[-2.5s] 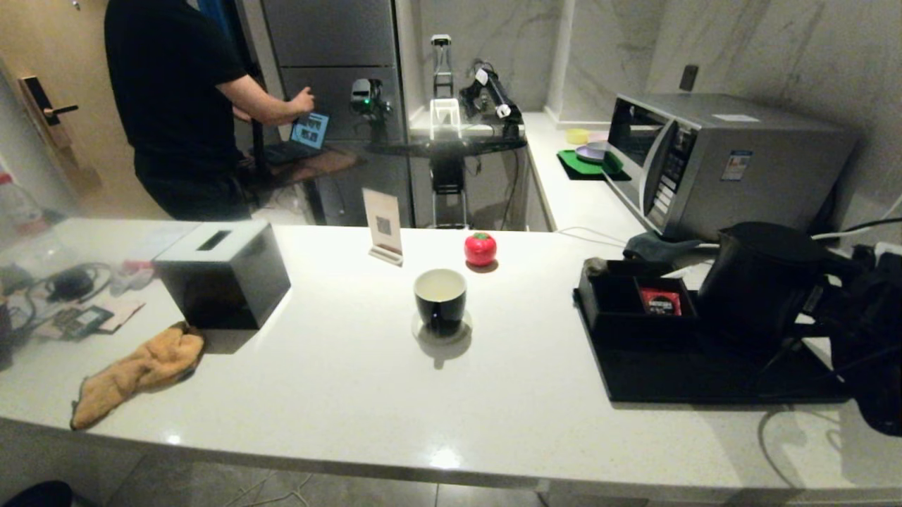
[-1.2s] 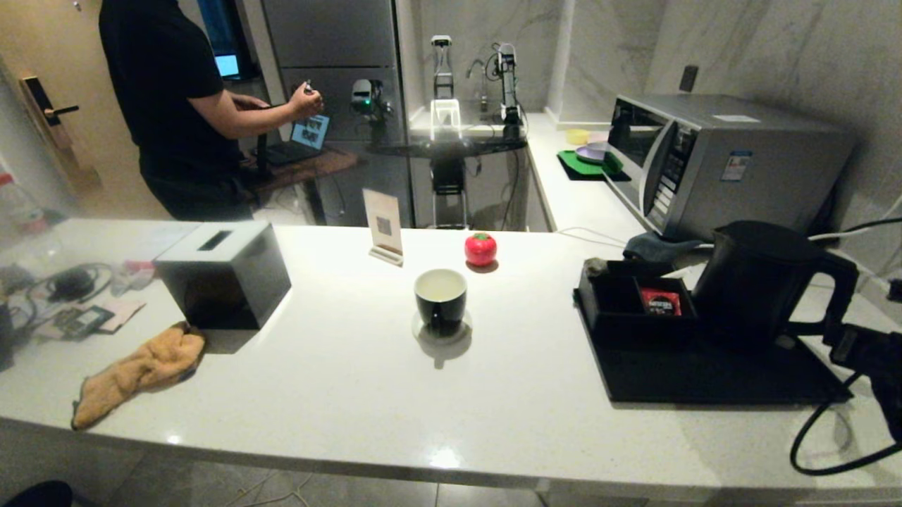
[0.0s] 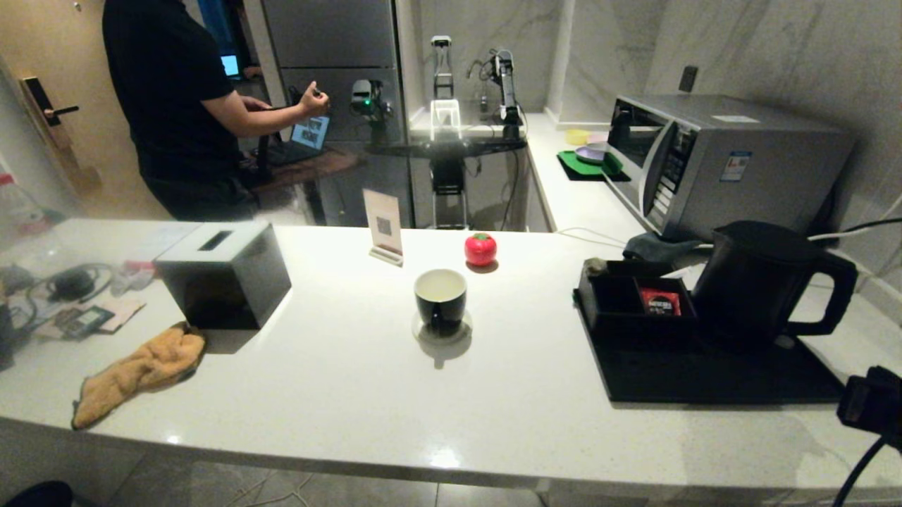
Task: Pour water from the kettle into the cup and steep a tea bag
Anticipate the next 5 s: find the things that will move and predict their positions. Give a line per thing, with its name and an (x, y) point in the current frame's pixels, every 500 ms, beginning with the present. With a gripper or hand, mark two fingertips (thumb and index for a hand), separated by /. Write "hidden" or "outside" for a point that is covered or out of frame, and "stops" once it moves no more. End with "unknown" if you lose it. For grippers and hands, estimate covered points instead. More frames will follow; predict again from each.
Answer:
hand on the left: (262, 104)/(272, 108) (265, 104)/(274, 108) (265, 104)/(275, 108) (265, 104)/(275, 108) (265, 104)/(275, 108) (264, 104)/(272, 108) (253, 102)/(262, 106) (242, 100)/(250, 104) outside outside (209, 146)/(217, 151)
hand on the right: (314, 83)/(328, 96) (318, 84)/(331, 97) (319, 85)/(332, 97) (320, 85)/(333, 97) (323, 83)/(334, 97) (317, 79)/(331, 93) (308, 81)/(320, 92) (299, 83)/(307, 92) (282, 93)/(290, 101) (263, 108)/(272, 116) (262, 117)/(271, 126)
robot's right gripper: (875, 375)/(878, 376) (859, 392)/(861, 392) (863, 418)/(865, 419) (818, 391)/(821, 391) (763, 342)/(765, 342) (709, 299)/(710, 299) (667, 264)/(668, 264) (646, 246)/(648, 246) (631, 239)/(633, 239) (608, 247)/(646, 244) (599, 249)/(652, 244)

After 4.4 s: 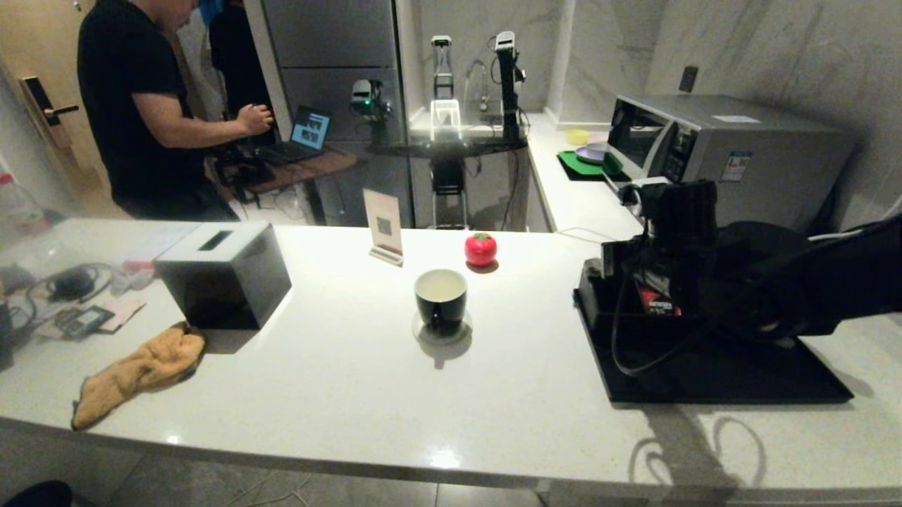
hand on the left: outside (209, 146)/(217, 151) outside outside outside (211, 169)/(219, 174) (197, 154)/(205, 156) (183, 138)/(190, 138) (174, 133)/(182, 133) (170, 137)/(179, 138) (168, 140)/(177, 142)
hand on the right: (264, 106)/(272, 114) (263, 115)/(271, 124) (263, 122)/(271, 131) (265, 126)/(274, 135) (268, 149)/(275, 158) (257, 167)/(265, 174) (221, 138)/(229, 144) (185, 110)/(194, 114) (168, 102)/(179, 104) (164, 108)/(177, 111) (167, 112)/(179, 118)
robot's right gripper: (611, 247)/(642, 244) (601, 249)/(653, 245) (587, 246)/(643, 241) (583, 255)/(640, 249) (581, 261)/(638, 256) (580, 263)/(637, 259) (578, 264)/(635, 260) (577, 265)/(634, 261) (592, 263)/(617, 261) (602, 262)/(605, 262) (597, 257)/(600, 257)

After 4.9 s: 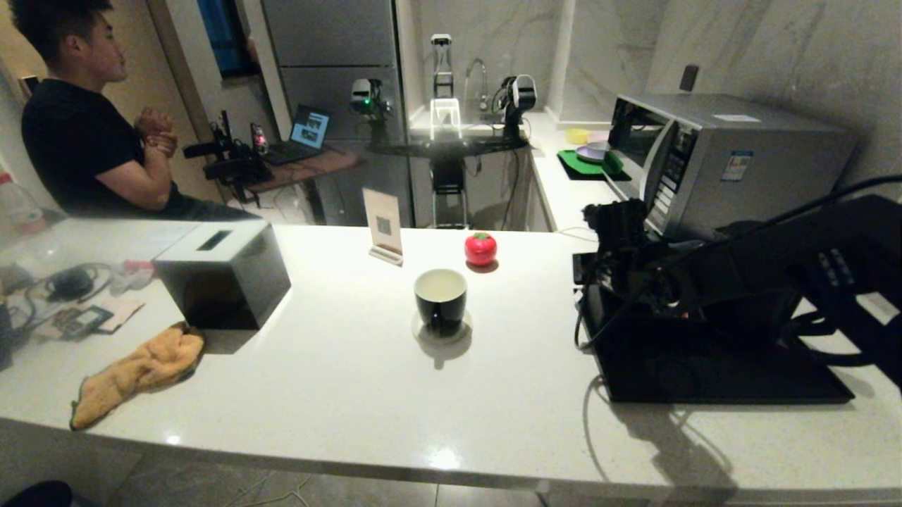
hand on the left: (166, 138)/(175, 139) (178, 156)/(188, 158) (192, 157)/(202, 161) (206, 149)/(216, 154) (217, 127)/(227, 134) (223, 114)/(235, 126) (233, 108)/(244, 119) (244, 106)/(253, 116) (251, 106)/(259, 115) (255, 106)/(264, 115) (259, 106)/(267, 116)
hand on the right: (155, 110)/(168, 115) (247, 127)/(256, 134) (264, 130)/(272, 137) (261, 122)/(270, 131) (264, 101)/(277, 111) (276, 98)/(297, 107) (291, 98)/(312, 106) (299, 99)/(320, 106) (303, 99)/(324, 106) stops
robot's right gripper: (597, 258)/(600, 258) (598, 255)/(601, 255) (596, 257)/(599, 256) (593, 263)/(597, 263) (586, 265)/(603, 264) (573, 264)/(615, 261) (569, 255)/(619, 253) (570, 247)/(625, 244) (583, 248)/(642, 244) (586, 254)/(645, 252) (587, 257)/(645, 256)

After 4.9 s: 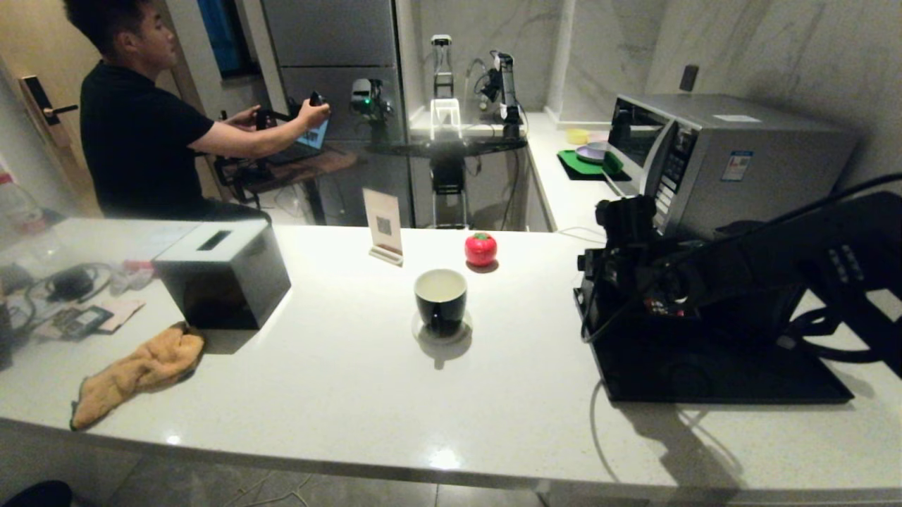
tea bag: hidden hidden hidden hidden hidden hidden hidden (562, 244) (544, 224) (511, 231) (478, 239)
hand on the right: (307, 99)/(328, 107) (310, 99)/(331, 107) (313, 99)/(334, 107) (316, 97)/(337, 104) (308, 92)/(329, 98) (301, 91)/(321, 93) stops
robot's right gripper: (586, 256)/(645, 254) (589, 259)/(641, 258) (611, 259)/(617, 259) (612, 253)/(613, 253) (609, 243)/(611, 243) (607, 229)/(609, 229) (599, 212)/(601, 212) (579, 195)/(581, 195) (558, 163)/(561, 163) (533, 155)/(535, 155) (488, 158)/(491, 158)

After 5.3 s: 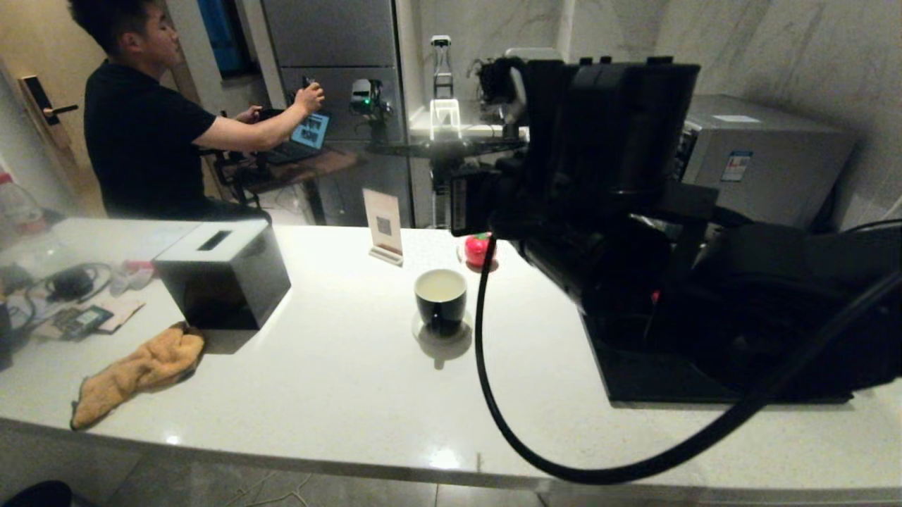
tea bag: (462, 245) (451, 251) (445, 255) (445, 247) (442, 243) (442, 240) (441, 238) (442, 239) hidden hidden hidden
hand on the left: (259, 106)/(266, 114) (245, 104)/(254, 115) outside outside (257, 58)/(261, 64) (257, 91)/(262, 97) (258, 120)/(264, 125) outside (264, 121)/(271, 128) stops
hand on the right: (303, 89)/(320, 86) (294, 89)/(309, 88) (301, 92)/(311, 101) (309, 97)/(316, 108) (316, 100)/(323, 110) (321, 102)/(327, 111) (326, 103)/(330, 112) (332, 108)/(335, 117) (334, 111)/(338, 121) stops
robot's left gripper: outside outside outside (91, 458)/(94, 459) (169, 384)/(191, 396) (269, 308)/(316, 337) (327, 303)/(381, 337) (355, 287)/(411, 318) (372, 291)/(428, 324) (379, 266)/(436, 297) (385, 264)/(443, 295)
robot's right gripper: (473, 166)/(476, 166) (459, 177)/(462, 176) (452, 180)/(455, 179) (444, 168)/(447, 168) (444, 166)/(447, 165) (443, 160)/(446, 160) (445, 156)/(448, 156) (445, 157)/(448, 156) (427, 180)/(430, 179) (416, 207)/(419, 206) (405, 213)/(408, 212)

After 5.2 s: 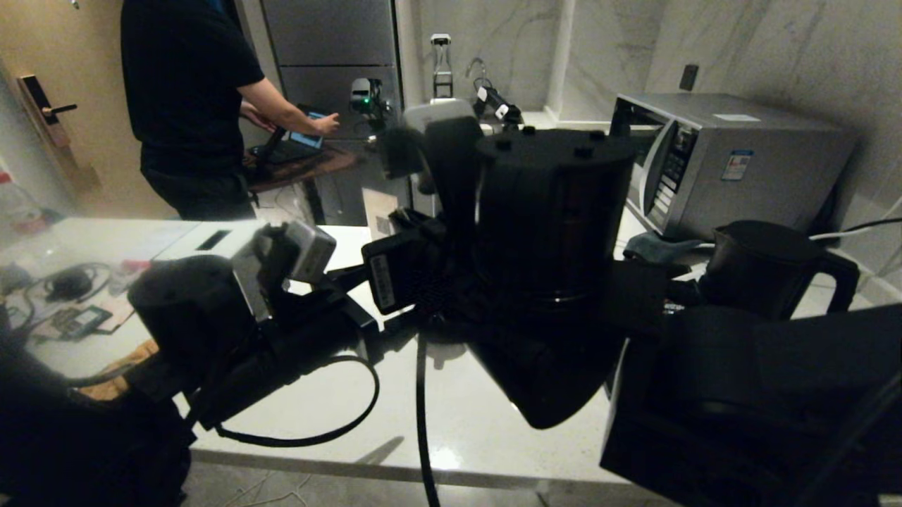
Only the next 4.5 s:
robot's left gripper: (385, 266)/(442, 297) (388, 268)/(446, 301) (390, 269)/(448, 304) (398, 281)/(431, 301) (413, 290)/(415, 291) (412, 289)/(413, 290) (412, 288)/(413, 289) (412, 289)/(413, 290) (410, 296)/(412, 297) (410, 296)/(411, 297)
robot's right gripper: (400, 214)/(404, 213) (387, 220)/(390, 219) (386, 221)/(389, 220) (386, 221)/(389, 220) (386, 223)/(390, 222) (395, 246)/(398, 245) (415, 285)/(418, 284) (419, 297)/(422, 296) (398, 307)/(442, 287) (383, 306)/(459, 274)

